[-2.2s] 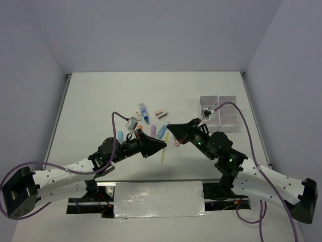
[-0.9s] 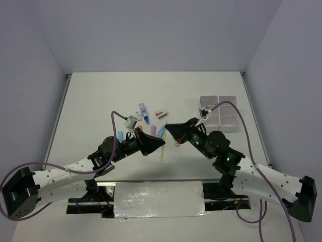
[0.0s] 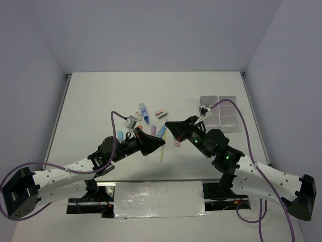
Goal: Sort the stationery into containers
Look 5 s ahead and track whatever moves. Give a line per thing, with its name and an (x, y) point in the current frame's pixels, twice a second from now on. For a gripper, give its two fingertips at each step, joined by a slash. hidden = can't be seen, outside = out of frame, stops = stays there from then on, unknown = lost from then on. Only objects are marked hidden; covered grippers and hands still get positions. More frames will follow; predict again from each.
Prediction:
robot's left gripper: (164, 140)/(165, 141) (164, 140)/(164, 140) (163, 139)/(163, 140) (161, 139)/(162, 140) (161, 137)/(162, 138) (163, 134)/(164, 135) (165, 135)/(166, 135) (170, 142)/(170, 142) (168, 147)/(168, 147) (168, 152)/(168, 152) (168, 151)/(168, 151)
robot's right gripper: (166, 122)/(167, 122) (166, 124)/(166, 124) (165, 127)/(166, 127) (164, 128)/(165, 128) (164, 127)/(164, 127) (161, 130)/(162, 130) (163, 130)/(163, 130) (164, 131)/(164, 131) (161, 136)/(168, 129) (161, 132)/(167, 126) (163, 130)/(164, 129)

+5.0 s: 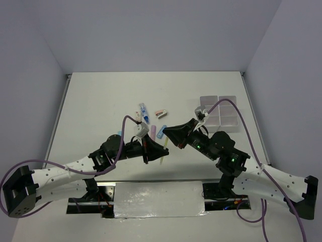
thin yellow highlighter pen: (165, 148) (162, 147) (159, 146) (160, 144) (175, 130) hidden hidden (209, 97) hidden (214, 104) (214, 104)
robot's left gripper: (168, 151)/(168, 151) (168, 149)/(168, 149) (163, 148)/(163, 148) (164, 145)/(164, 146) (157, 135)/(167, 147) (129, 135)/(146, 140) (122, 140)/(138, 147) (105, 135)/(123, 139) (95, 135)/(115, 136) (103, 135)/(122, 138) (105, 136)/(124, 139)
robot's right gripper: (163, 130)/(164, 129) (162, 131)/(163, 130) (159, 131)/(160, 131) (156, 137)/(159, 135) (161, 135)/(162, 135) (215, 92)/(216, 92) (219, 84)/(220, 84) (210, 88)/(220, 92) (178, 109)/(192, 113) (180, 136)/(187, 137) (178, 138)/(185, 139)

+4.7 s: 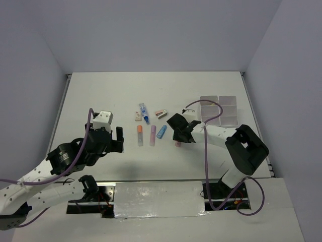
short pink correction tape: (179, 140) (181, 141) (194, 129) (220, 111) (230, 102) (226, 101) hidden hidden hidden hidden hidden
robot's left gripper: (104, 135)/(123, 138) (105, 136)/(124, 139) (106, 136)/(125, 140) (105, 136)/(123, 139) (106, 136)/(125, 140) (107, 136)/(126, 140) (108, 136)/(126, 141) (108, 136)/(126, 141) (95, 135)/(114, 136) (98, 136)/(117, 137) (98, 136)/(117, 137)
robot's right gripper: (178, 137)/(185, 139) (180, 138)/(183, 139) (187, 126)/(190, 127) (232, 100)/(234, 104) (233, 99)/(234, 103) (229, 98)/(230, 102) (228, 96)/(230, 102) (224, 91)/(228, 100) (182, 121)/(195, 127) (173, 131)/(185, 134) (175, 133)/(179, 134)

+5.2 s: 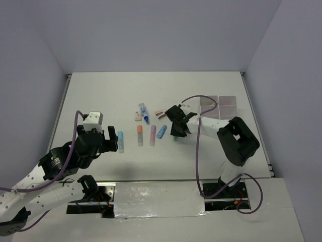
short green correction tape: (176, 134) hidden hidden (224, 100) hidden hidden hidden hidden hidden hidden hidden
short blue correction tape: (162, 132) (162, 132) (162, 132) (162, 132) (162, 132) (162, 132) (162, 132) (163, 133) (166, 134) (221, 107) (229, 97)
robot's right gripper: (174, 134)/(178, 135) (206, 105)/(208, 108) (234, 101)/(235, 104) (229, 98)/(230, 102) (227, 95)/(228, 102) (195, 87)/(204, 97) (159, 125)/(173, 129) (159, 132)/(170, 134) (165, 133)/(168, 134) (220, 103)/(222, 106) (231, 94)/(233, 98)

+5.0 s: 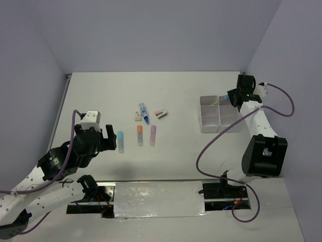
short blue correction tape: (229, 97) (226, 99) (223, 101) hidden hidden hidden hidden hidden hidden hidden hidden
clear glue bottle with blue cap: (144, 113) (144, 113) (144, 113) (144, 113) (144, 113) (144, 113) (144, 114) (150, 117) (173, 129) (175, 132) (174, 127)
robot's left gripper: (96, 135)/(116, 135) (98, 135)/(118, 136) (98, 135)/(118, 136) (105, 132)/(124, 132) (130, 103)/(146, 100) (132, 105)/(145, 103) (139, 108)/(145, 107) (143, 106)/(148, 104) (168, 118)/(174, 115) (168, 114)/(173, 111) (166, 112)/(171, 109)
robot's right gripper: (231, 95)/(232, 98) (227, 97)/(229, 100) (226, 96)/(228, 104) (216, 84)/(223, 95) (188, 125)/(201, 129) (189, 129)/(202, 132) (188, 131)/(201, 133) (184, 137)/(196, 138) (182, 134)/(187, 132) (178, 141)/(180, 137) (176, 138)/(178, 135)

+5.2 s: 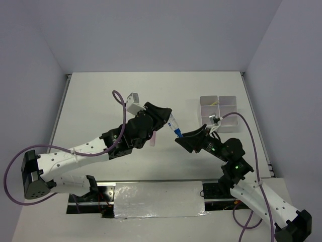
clear glue bottle with blue cap: (174, 126) (173, 127) (173, 130) (175, 130) (173, 133) (169, 143) (171, 150) (171, 153) (172, 155) (172, 147) (172, 139)
robot's left gripper: (165, 113)/(170, 109) (166, 115)/(171, 111) (164, 117)/(169, 114) (158, 116)/(173, 112) (151, 127)/(164, 140) (155, 133)/(163, 152) (160, 134)/(166, 154) (164, 140)/(167, 158) (166, 153)/(167, 161) (168, 143)/(171, 151) (170, 140)/(174, 148)
robot's right gripper: (175, 138)/(178, 135) (174, 136)/(176, 133) (172, 134)/(173, 133) (174, 134)/(176, 133) (179, 143)/(181, 140) (173, 145)/(176, 143) (175, 153)/(177, 150) (175, 158)/(176, 155) (175, 159)/(176, 154) (172, 145)/(180, 131) (171, 133)/(180, 126)

